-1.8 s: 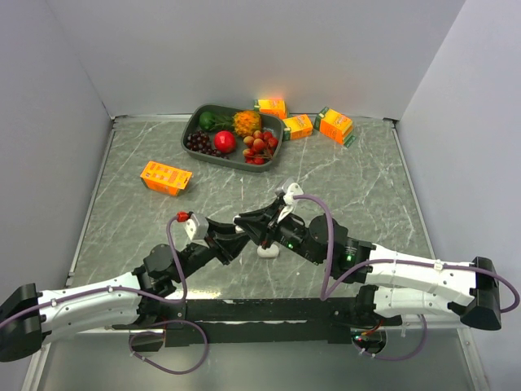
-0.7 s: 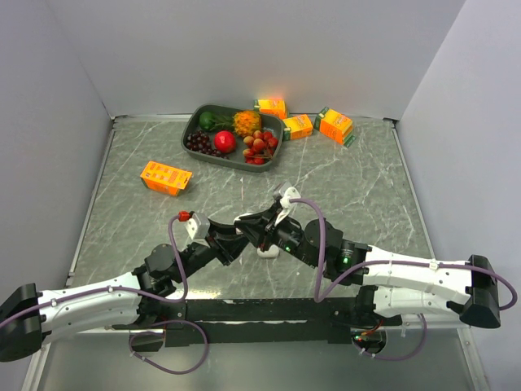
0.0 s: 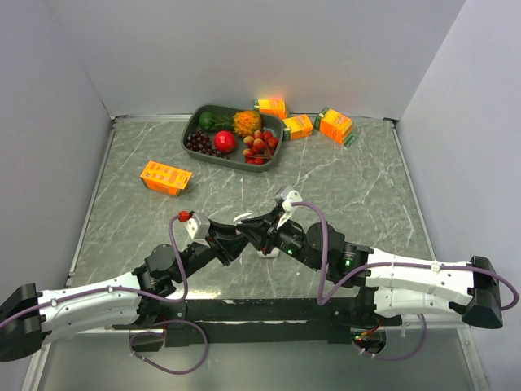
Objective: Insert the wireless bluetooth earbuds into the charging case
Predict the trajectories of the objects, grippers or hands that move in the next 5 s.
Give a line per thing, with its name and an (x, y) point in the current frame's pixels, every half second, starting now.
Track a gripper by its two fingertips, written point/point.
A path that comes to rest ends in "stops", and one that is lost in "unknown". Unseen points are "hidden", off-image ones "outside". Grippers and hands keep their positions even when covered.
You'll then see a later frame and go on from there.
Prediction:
robot's right gripper: (237, 224)/(240, 222) (235, 227)/(244, 218) (241, 217)/(250, 209) (246, 226)/(246, 226) (242, 232)/(242, 231) (240, 229)/(240, 229) (239, 227)/(240, 227) (240, 225)/(244, 221) (244, 224)/(252, 215) (250, 192)/(252, 191) (245, 212)/(247, 210)

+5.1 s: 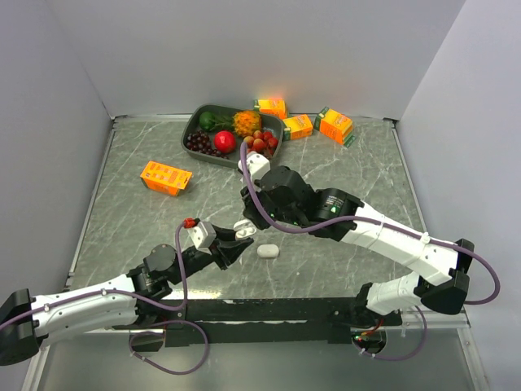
small square white charging case: (244, 230) (243, 231) (241, 231) (240, 217) (228, 210) (233, 204) (233, 204) (230, 204) (230, 204) hidden (230, 204)
robot's left gripper: (248, 232)/(253, 239) (248, 232)/(253, 239) (246, 230)/(251, 236) (243, 225)/(249, 230) (226, 214)/(231, 213) (234, 210)/(239, 208) (232, 208)/(239, 205) (226, 208)/(236, 205) (213, 201)/(226, 198) (243, 225)/(271, 223) (247, 239)/(274, 229)
robot's right gripper: (244, 213)/(247, 211) (241, 219)/(244, 217) (245, 227)/(246, 225) (261, 221)/(269, 215) (274, 217)/(283, 214) (274, 222)/(283, 218) (274, 222)/(284, 218) (277, 220)/(287, 216) (278, 220)/(288, 217) (292, 214)/(318, 212) (297, 215)/(323, 217)

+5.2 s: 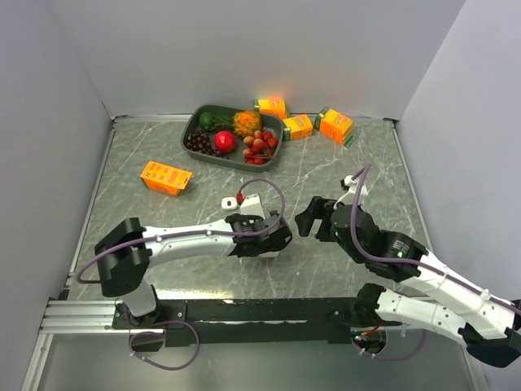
oval white charging case: (268, 251) hidden hidden hidden hidden hidden (254, 251) (255, 248) (256, 245) (253, 243) (253, 242)
robot's left gripper: (249, 247)/(277, 240) (253, 254)/(280, 251) (253, 255)/(281, 253) (253, 255)/(279, 254) (256, 256)/(276, 255) (243, 261)/(263, 263) (249, 246)/(263, 261) (252, 240)/(264, 261) (253, 237)/(265, 258) (250, 234)/(263, 256) (249, 233)/(261, 255)
robot's right gripper: (297, 216)/(323, 218) (297, 224)/(322, 226) (299, 225)/(323, 227) (304, 222)/(329, 224) (304, 223)/(329, 225) (306, 212)/(330, 212) (286, 217)/(310, 210) (259, 241)/(279, 226) (253, 245)/(273, 231) stops

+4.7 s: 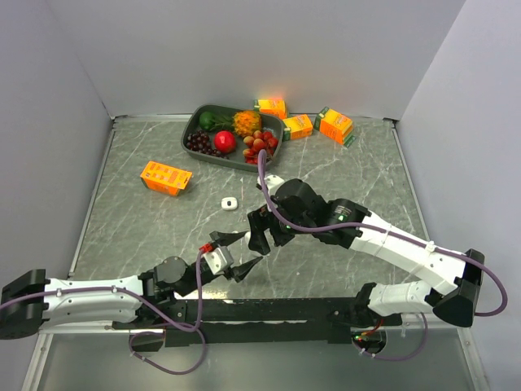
robot's right gripper: (250, 246)/(270, 232) (250, 243)/(270, 230) (252, 241)/(272, 227) (257, 236)/(278, 223) (249, 239)/(269, 224) (251, 239)/(272, 225) (254, 234)/(276, 221) (255, 233)/(276, 220) (246, 233)/(262, 222) (249, 232)/(259, 225) (250, 233)/(255, 230)

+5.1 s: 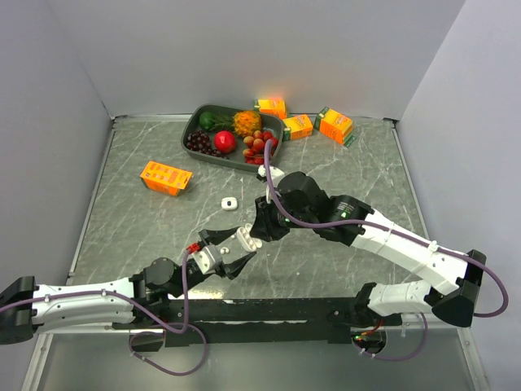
oval white charging case: (249, 239) (250, 238) (255, 237) (267, 240) (264, 245) (260, 246) stops
robot's left gripper: (242, 229)/(256, 251) (242, 228)/(256, 250) (239, 227)/(257, 256) (243, 224)/(255, 256) (258, 237)/(263, 268) (264, 244)/(265, 267) (263, 241)/(266, 263) (263, 241)/(265, 262) (263, 242)/(265, 263) (263, 242)/(265, 263) (263, 248)/(264, 257)
robot's right gripper: (251, 233)/(254, 230) (253, 232)/(256, 230) (259, 226)/(261, 223) (269, 235)/(271, 231) (263, 239)/(264, 235) (260, 240)/(261, 236) stops

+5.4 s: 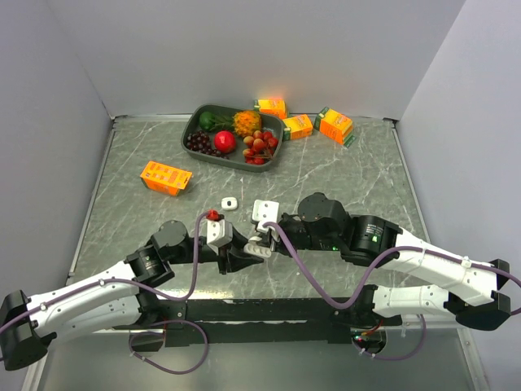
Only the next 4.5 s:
oval white charging case: (257, 248) (256, 247) (238, 238) (215, 224) (206, 221) (204, 221) stops
robot's left gripper: (262, 249)/(263, 258) (261, 249)/(262, 258) (250, 244)/(252, 252) (221, 224)/(226, 229) (212, 223)/(218, 228) (210, 224)/(216, 229) stops
robot's right gripper: (257, 241)/(258, 237) (256, 247)/(260, 229) (270, 218)/(282, 201) (259, 231)/(265, 228) (231, 241)/(234, 239) (222, 239)/(227, 235) (224, 239)/(230, 234) (223, 245)/(228, 240) (225, 247)/(230, 241) (223, 251)/(229, 245)

